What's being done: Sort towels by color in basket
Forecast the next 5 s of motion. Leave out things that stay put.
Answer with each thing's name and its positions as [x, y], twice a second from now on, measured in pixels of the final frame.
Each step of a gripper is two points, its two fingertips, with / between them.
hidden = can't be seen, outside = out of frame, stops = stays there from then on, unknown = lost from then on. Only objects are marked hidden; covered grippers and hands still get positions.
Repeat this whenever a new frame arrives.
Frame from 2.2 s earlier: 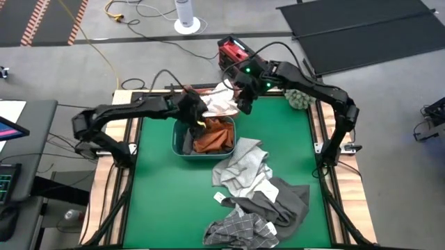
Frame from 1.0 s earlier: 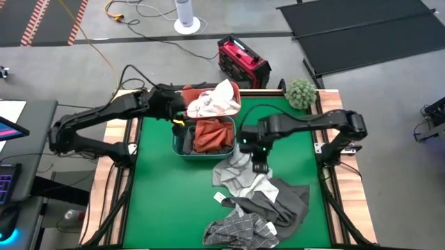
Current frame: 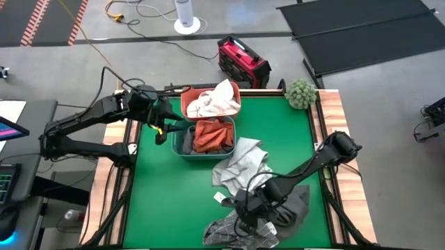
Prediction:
gray plaid towel: [241, 230] [241, 232] [218, 186] [203, 137] [202, 129] [210, 139] [212, 142] [212, 142] [209, 142] [208, 142] [213, 143]
robot's left gripper: [183, 121]/[183, 129] [179, 123]/[179, 131] [182, 119]/[181, 127] [173, 104]/[174, 112] [171, 98]/[174, 105] [196, 118]/[199, 124] [203, 135]/[204, 141] [202, 128]/[203, 134] [187, 107]/[189, 114] [184, 116]/[186, 123] [194, 132]/[196, 139]
robot's right gripper: [245, 224]/[250, 214] [246, 224]/[247, 221] [225, 187]/[225, 186] [220, 124]/[220, 123] [210, 132]/[210, 131] [217, 142]/[217, 140] [222, 123]/[225, 116] [222, 127]/[225, 120] [209, 140]/[212, 133] [213, 147]/[216, 141] [221, 117]/[224, 111]

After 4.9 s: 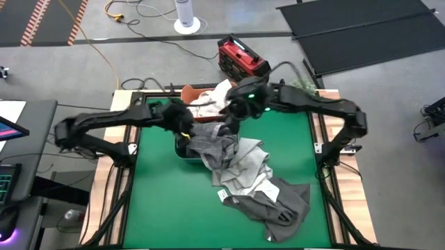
robot's left gripper: [193, 128]/[195, 134] [195, 126]/[196, 132] [172, 109]/[174, 116] [190, 121]/[191, 128] [200, 134]/[200, 141] [181, 111]/[183, 119] [169, 118]/[171, 125] [178, 122]/[179, 129] [176, 119]/[178, 126] [173, 119]/[175, 126] [171, 116]/[173, 124]
robot's right gripper: [216, 120]/[219, 114] [218, 133]/[222, 126] [212, 153]/[215, 146] [215, 122]/[219, 115] [227, 109]/[232, 102] [210, 149]/[212, 141] [211, 161]/[213, 154] [215, 149]/[218, 142] [217, 166]/[216, 157] [215, 160]/[215, 158] [217, 141]/[217, 141]

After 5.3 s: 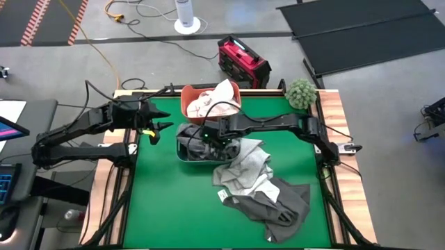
dark gray towel: [275, 207] [275, 207] [275, 207] [275, 207] [275, 207] [275, 207] [275, 208] [275, 208] [250, 204] [238, 162] [229, 126]
white towel: [258, 185] [258, 185] [258, 185] [258, 185] [258, 185] [258, 185] [258, 186] [258, 186] [254, 189] [251, 193] [248, 196]
robot's left gripper: [171, 116]/[173, 123] [173, 126]/[174, 133] [183, 129]/[185, 136] [194, 138]/[196, 145] [196, 134]/[197, 141] [182, 127]/[183, 134] [173, 123]/[176, 130] [172, 128]/[174, 134] [167, 123]/[169, 129] [170, 115]/[170, 122] [171, 109]/[172, 116]
robot's right gripper: [216, 144]/[216, 144] [216, 147]/[217, 144] [215, 144]/[219, 132] [222, 135]/[227, 122] [233, 134]/[238, 120] [249, 175]/[253, 160] [252, 206]/[258, 193] [257, 210]/[261, 205] [240, 197]/[240, 196] [227, 134]/[227, 134] [240, 88]/[240, 87]

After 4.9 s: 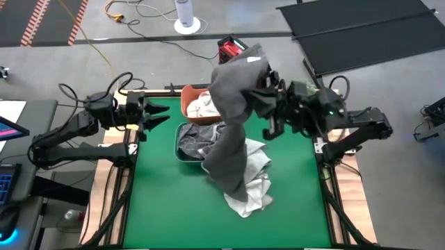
dark gray towel: [232, 122] [217, 143] [218, 156] [219, 157] [220, 158] [219, 157] [216, 155] [215, 153] [213, 150] [210, 146] [209, 143]
robot's left gripper: [170, 110]/[170, 117] [178, 108]/[179, 114] [182, 117]/[184, 124] [198, 127]/[200, 134] [198, 137]/[200, 143] [194, 128]/[196, 135] [182, 119]/[183, 126] [170, 126]/[171, 133] [172, 120]/[172, 126] [174, 114]/[174, 120] [176, 115]/[178, 121]
robot's right gripper: [246, 89]/[246, 88] [204, 115]/[204, 114] [208, 147]/[209, 146] [209, 147]/[211, 144] [234, 145]/[238, 138] [255, 164]/[259, 157] [239, 179]/[245, 174] [235, 177]/[236, 177] [213, 155]/[213, 155] [213, 136]/[213, 135] [211, 140]/[212, 139]

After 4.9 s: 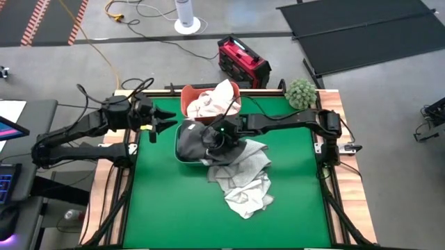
robot's left gripper: [176, 116]/[177, 122] [179, 117]/[180, 123] [178, 119]/[179, 125] [177, 121]/[178, 127] [176, 120]/[177, 127] [177, 122]/[179, 128] [195, 129]/[197, 135] [194, 140]/[196, 146] [185, 132]/[187, 139] [176, 127]/[178, 133] [172, 130]/[173, 136]
robot's right gripper: [213, 142]/[214, 141] [204, 138]/[207, 135] [199, 133]/[207, 133] [189, 137]/[192, 137] [191, 149]/[197, 152] [194, 134]/[198, 136] [209, 140]/[216, 138] [214, 143]/[221, 140] [205, 145]/[211, 143] [195, 166]/[202, 165] [190, 159]/[197, 160]

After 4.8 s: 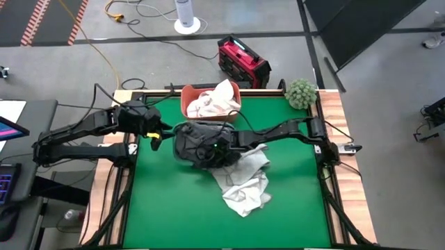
white towel: [245, 194] [244, 194] [244, 194] [244, 194] [244, 194] [251, 203] [251, 203] [251, 204] [251, 205] [248, 206] [219, 176]
light gray towel: [240, 168] [238, 166] [238, 166] [238, 166] [238, 166] [241, 174] [241, 174] [241, 175] [241, 176] [241, 176] [243, 192]
teal basket: [204, 143] [206, 138] [206, 138] [206, 138] [205, 138] [204, 152] stops
robot's left gripper: [173, 129]/[175, 135] [173, 129]/[175, 135] [177, 124]/[179, 130] [178, 123]/[179, 129] [179, 120]/[181, 127] [178, 122]/[180, 128] [174, 124]/[176, 131] [173, 125]/[175, 131] [170, 131]/[170, 138] [170, 130]/[171, 136] [174, 119]/[174, 125]
robot's right gripper: [191, 165]/[199, 165] [193, 143]/[200, 145] [201, 142]/[209, 142] [203, 137]/[212, 138] [203, 140]/[212, 140] [203, 143]/[211, 142] [228, 168]/[233, 158] [252, 186]/[259, 175] [256, 203]/[263, 192] [252, 200]/[253, 200] [224, 171]/[224, 170]

